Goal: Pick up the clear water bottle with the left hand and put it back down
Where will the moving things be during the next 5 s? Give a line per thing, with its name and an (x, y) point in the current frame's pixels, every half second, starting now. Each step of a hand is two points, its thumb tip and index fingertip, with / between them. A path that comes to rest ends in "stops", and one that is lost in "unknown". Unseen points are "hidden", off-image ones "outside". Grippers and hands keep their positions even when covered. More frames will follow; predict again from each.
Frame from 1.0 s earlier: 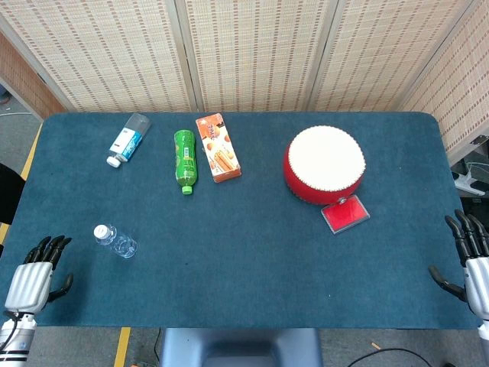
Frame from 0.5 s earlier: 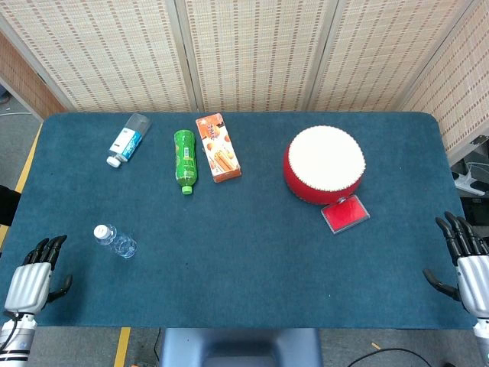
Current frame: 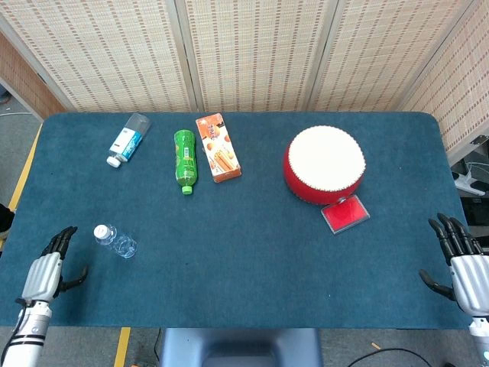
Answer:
clear water bottle: (117, 242) (117, 242) (119, 240) (123, 244) (107, 228) (105, 220) (110, 219) (97, 219) (110, 222) (105, 223) (88, 206)
left robot hand: (86, 267)/(76, 227) (108, 254)/(94, 219) (124, 249)/(111, 217) (127, 244)/(125, 229) (115, 234)/(113, 214) (115, 223)/(113, 205) (108, 217)/(114, 204) (109, 229)/(103, 205) (120, 224)/(118, 209) (115, 224)/(112, 209) (96, 206)/(93, 192)
right robot hand: (421, 271)/(429, 219) (419, 271)/(427, 219) (419, 271)/(427, 219) (419, 270)/(427, 218) (418, 271)/(424, 219) (417, 272)/(422, 220) stops

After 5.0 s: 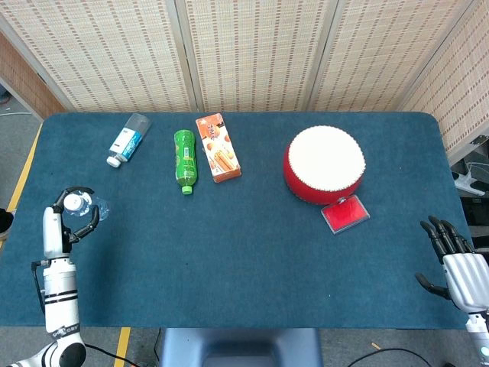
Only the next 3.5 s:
clear water bottle: (88, 206) (110, 219) (105, 216) (126, 228) (124, 231) (120, 231) (115, 232) (115, 232)
left robot hand: (96, 206)/(93, 192) (119, 219)/(118, 205) (112, 214)/(112, 201) (134, 226)/(131, 213) (136, 232)/(129, 211) (130, 231)/(114, 195) (110, 227)/(96, 189) (81, 243)/(79, 206)

